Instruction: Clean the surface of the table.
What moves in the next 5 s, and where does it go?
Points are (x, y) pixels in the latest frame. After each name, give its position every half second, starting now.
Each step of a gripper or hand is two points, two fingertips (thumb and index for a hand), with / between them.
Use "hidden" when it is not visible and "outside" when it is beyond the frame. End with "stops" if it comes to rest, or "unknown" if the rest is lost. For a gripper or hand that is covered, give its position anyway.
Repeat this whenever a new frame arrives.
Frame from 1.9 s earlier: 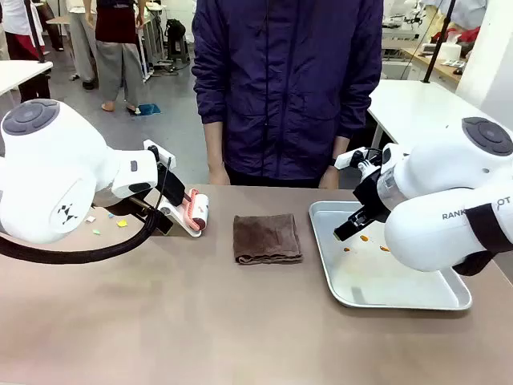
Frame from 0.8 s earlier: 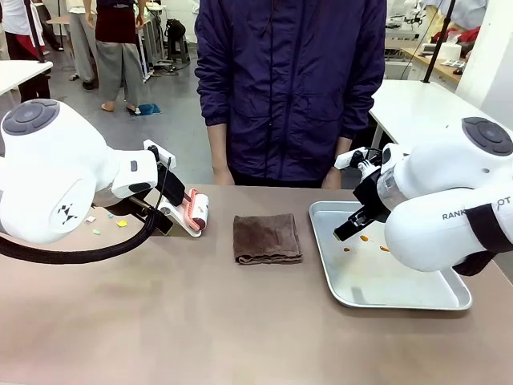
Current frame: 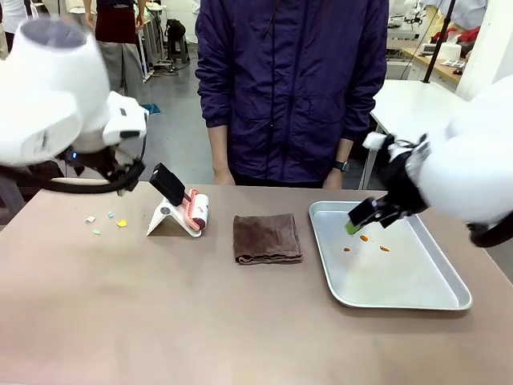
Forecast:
robot's left gripper: (123, 195)/(84, 175) (126, 199)/(88, 179) (125, 199)/(87, 179) (125, 199)/(87, 179) (130, 202)/(100, 196) (73, 189)/(47, 215) (73, 182)/(50, 216) (70, 186)/(44, 218) (69, 186)/(44, 218) (69, 154)/(52, 192) (99, 124)/(87, 164)
robot's right gripper: (380, 225)/(348, 230) (377, 229)/(345, 234) (376, 228)/(344, 234) (376, 228)/(344, 234) (381, 222)/(352, 213) (428, 207)/(418, 167) (478, 210)/(480, 165) (472, 206)/(472, 162) (474, 207)/(474, 162) (480, 195)/(481, 149) (399, 179)/(391, 137)

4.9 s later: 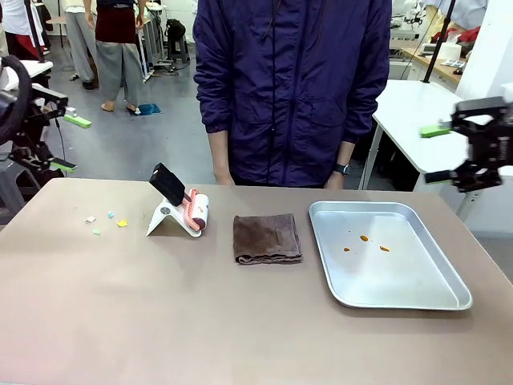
robot's left gripper: (90, 127)/(78, 167) (132, 120)/(117, 158) (133, 128)/(117, 166) (142, 131)/(124, 166) (162, 158)/(138, 187) (171, 165)/(147, 190) (177, 166)/(152, 187) (174, 168)/(149, 188) (176, 169)/(151, 189) (177, 169)/(152, 189) (174, 175)/(158, 187)
robot's right gripper: (420, 179)/(416, 134) (336, 217)/(312, 190) (326, 227)/(299, 206) (322, 229)/(292, 210) (288, 225)/(253, 214) (288, 234)/(251, 231) (292, 232)/(256, 232) (292, 239)/(258, 235) (299, 239)/(266, 234) (301, 242)/(268, 236) (287, 244)/(277, 242)

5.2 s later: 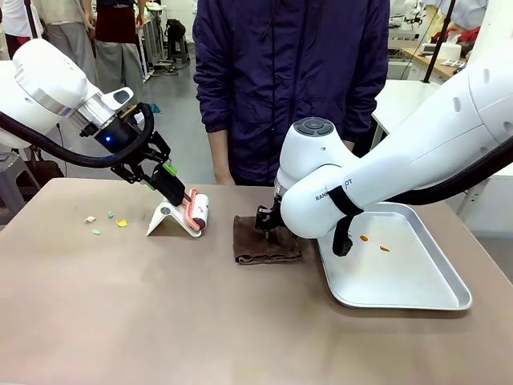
pink lint roller with black handle: (182, 198) (184, 197) (185, 194) (166, 181) (148, 169) (90, 158) (52, 177) (13, 201) (10, 206) stops
brown cloth: (267, 239) (268, 240) (272, 241) (278, 220) (285, 199) (348, 234) (433, 218) (475, 238) stops
hand on the right: outside outside outside outside outside (321, 192)/(328, 201) (320, 191)/(327, 201) (318, 190)/(325, 200) (317, 190)/(325, 200) (317, 190)/(324, 200) (323, 179)/(337, 193)
robot's left gripper: (172, 181)/(165, 186) (172, 177)/(166, 182) (173, 176)/(167, 181) (173, 164)/(168, 169) (145, 147)/(142, 155) (72, 142)/(73, 152) (21, 169)/(25, 179) outside outside stops
robot's right gripper: (292, 244)/(268, 238) (280, 244)/(273, 242) (279, 244)/(279, 244) (271, 229)/(271, 229) (257, 178)/(257, 178) (327, 210)/(327, 210) (417, 194)/(417, 194) (467, 211)/(467, 211) stops

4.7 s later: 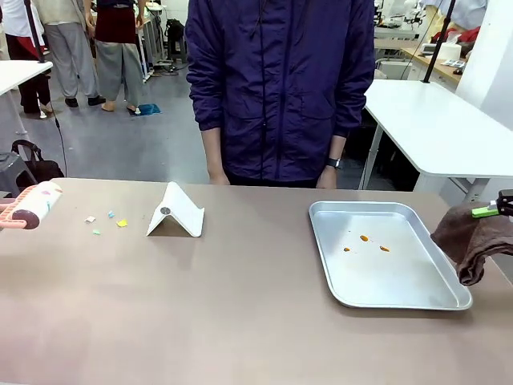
brown cloth: (473, 238) (473, 238) (473, 238) (473, 238) (469, 236) (428, 219) (406, 232) (393, 245) (387, 244) (380, 244) (366, 241)
hand on the left: (229, 192)/(223, 201) (228, 192)/(221, 202) (226, 192)/(220, 202) (226, 192)/(220, 202) (226, 192)/(220, 202) (226, 192)/(220, 202) (225, 192)/(218, 202) (219, 192)/(213, 201) (211, 192)/(205, 201) (204, 195)/(198, 205) (202, 195)/(196, 204)
hand on the right: (317, 190)/(324, 200) (327, 172)/(346, 188) (338, 153)/(368, 176) (339, 150)/(371, 174) (338, 149)/(370, 175) (336, 148)/(366, 174) (332, 149)/(360, 174) (322, 153)/(337, 170) (315, 170)/(315, 177) (319, 192)/(325, 201) (319, 192)/(324, 202)
robot's right gripper: (468, 212)/(468, 212) (468, 212)/(468, 212) (468, 212)/(468, 212) (468, 212)/(468, 212) (464, 211)/(464, 211) (417, 196)/(417, 196) (389, 214)/(389, 214) (381, 226)/(381, 226) (376, 229)/(376, 229) (365, 231)/(365, 231) (343, 227)/(343, 227)

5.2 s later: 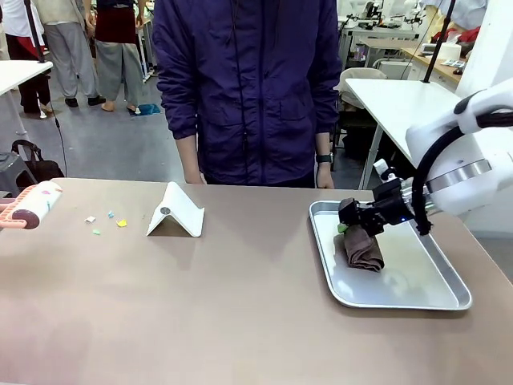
brown cloth: (359, 240) (352, 240) (354, 239) (365, 237) (387, 237) (399, 234) (417, 222) (447, 214) (461, 222) stops
hand on the left: (204, 192)/(197, 201) (215, 191)/(208, 201) (232, 191)/(225, 201) (236, 192)/(229, 201) (237, 192)/(230, 201) (237, 191)/(231, 200) (237, 190)/(230, 200) stops
hand on the right: (318, 190)/(324, 200) (315, 189)/(321, 198) (326, 190)/(332, 200) (329, 192)/(335, 201) (328, 192)/(334, 201) (328, 192)/(334, 201) (327, 191)/(333, 201) (326, 190)/(332, 200) (324, 189)/(331, 199) stops
robot's right gripper: (335, 231)/(335, 231) (325, 238)/(325, 238) (337, 241)/(337, 241) (353, 240)/(353, 240) (377, 240)/(377, 240) (382, 231)/(382, 231) (387, 209)/(387, 209) (436, 188)/(436, 188) (454, 197)/(454, 197) stops

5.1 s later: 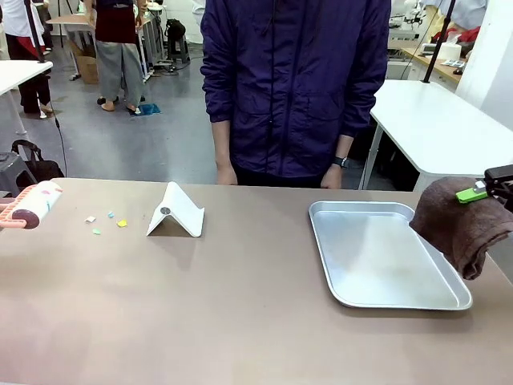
pink lint roller with black handle: (10, 206) (10, 206) (13, 184) (32, 199) (46, 212) (57, 216) (73, 214) (101, 208) (91, 189) (60, 202) (29, 214)
green paper scrap: (96, 232) (96, 232) (96, 232) (96, 232) (96, 232) (96, 232) hidden (130, 213) (129, 191) (87, 205) (45, 220)
robot's left gripper: outside outside outside outside (23, 201)/(20, 208) (29, 204)/(25, 211) (52, 202)/(48, 208) (82, 195)/(78, 202) (70, 177)/(68, 185) outside outside

